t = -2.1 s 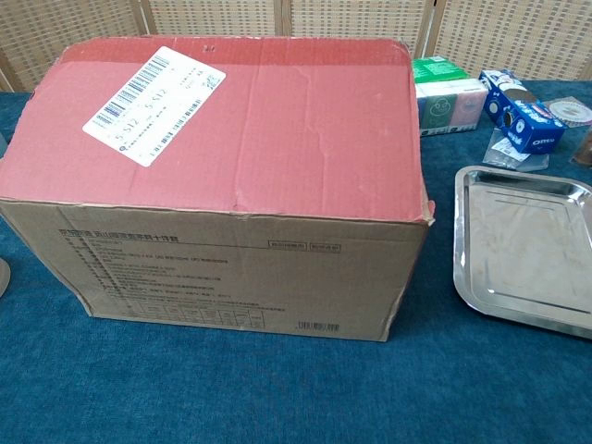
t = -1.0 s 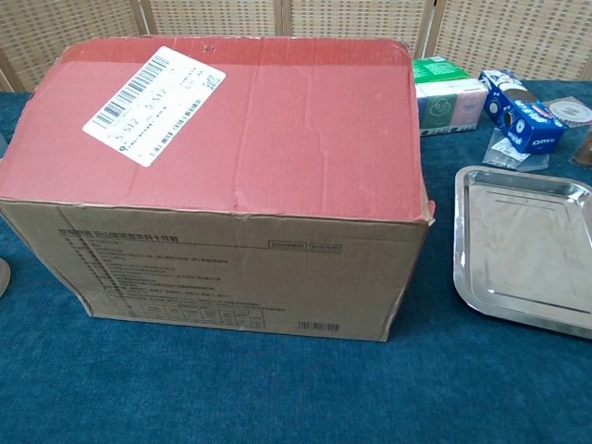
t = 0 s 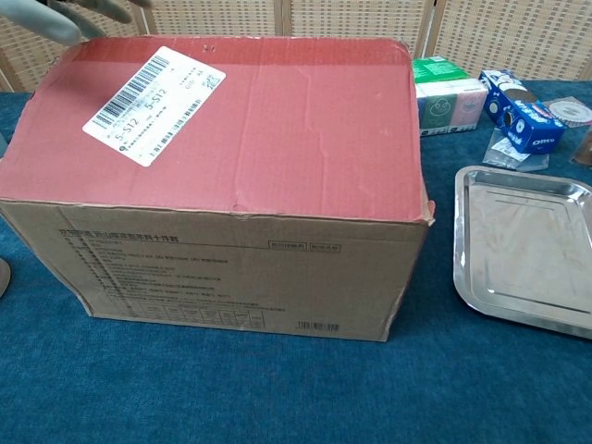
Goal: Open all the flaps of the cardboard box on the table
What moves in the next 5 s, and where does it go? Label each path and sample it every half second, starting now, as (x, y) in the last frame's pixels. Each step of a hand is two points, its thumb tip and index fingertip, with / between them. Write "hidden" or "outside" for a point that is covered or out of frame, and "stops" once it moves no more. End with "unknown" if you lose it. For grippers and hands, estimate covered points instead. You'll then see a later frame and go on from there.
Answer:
cardboard box with red flaps: (220, 183) (222, 181) (231, 178) (231, 178) (231, 190) (229, 210) (229, 214) stops
left robot hand: (77, 39)/(128, 19) (94, 19)/(171, 18) outside outside outside outside outside outside outside outside outside
right robot hand: outside outside outside outside outside outside outside outside outside (502, 96)/(513, 0) (394, 81)/(396, 0)

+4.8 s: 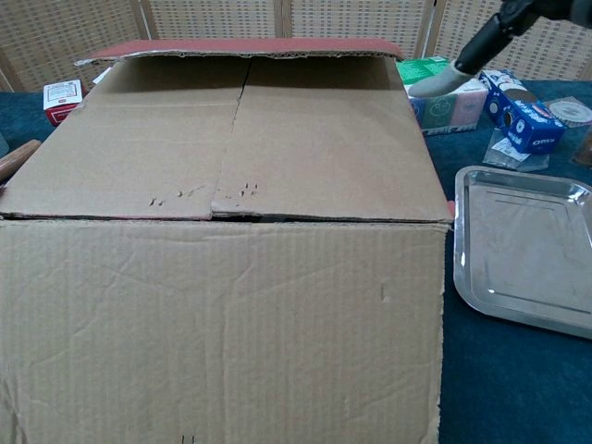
left robot hand: outside outside outside outside outside outside outside (123, 79)/(190, 0) (191, 110)/(256, 0) (227, 130)/(293, 3) (267, 104)/(330, 1)
right robot hand: (411, 92)/(416, 0) (368, 66)/(365, 0) outside outside outside outside outside outside outside outside outside

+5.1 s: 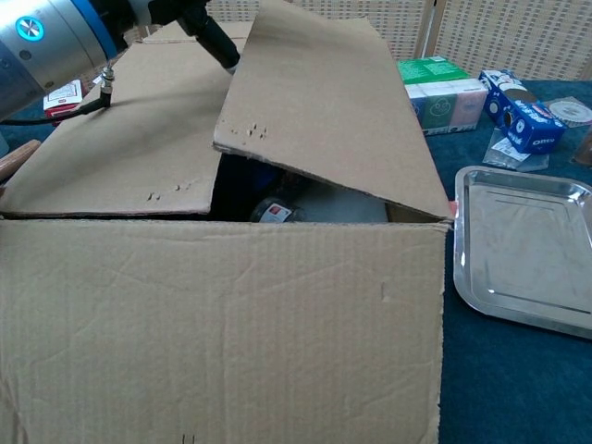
cardboard box with red flaps: (229, 213) (231, 211) (239, 211) (240, 215) (240, 215) (240, 215) (240, 215) (240, 215) (224, 213) (207, 207) (202, 203)
left robot hand: (276, 96)/(338, 0) outside (487, 0)/(523, 0) (419, 27)/(457, 0) (348, 82)/(389, 25) (325, 130)/(342, 88) (299, 149)/(300, 113) (271, 139)/(271, 100) (237, 118)/(234, 75) (207, 87)/(199, 40) outside

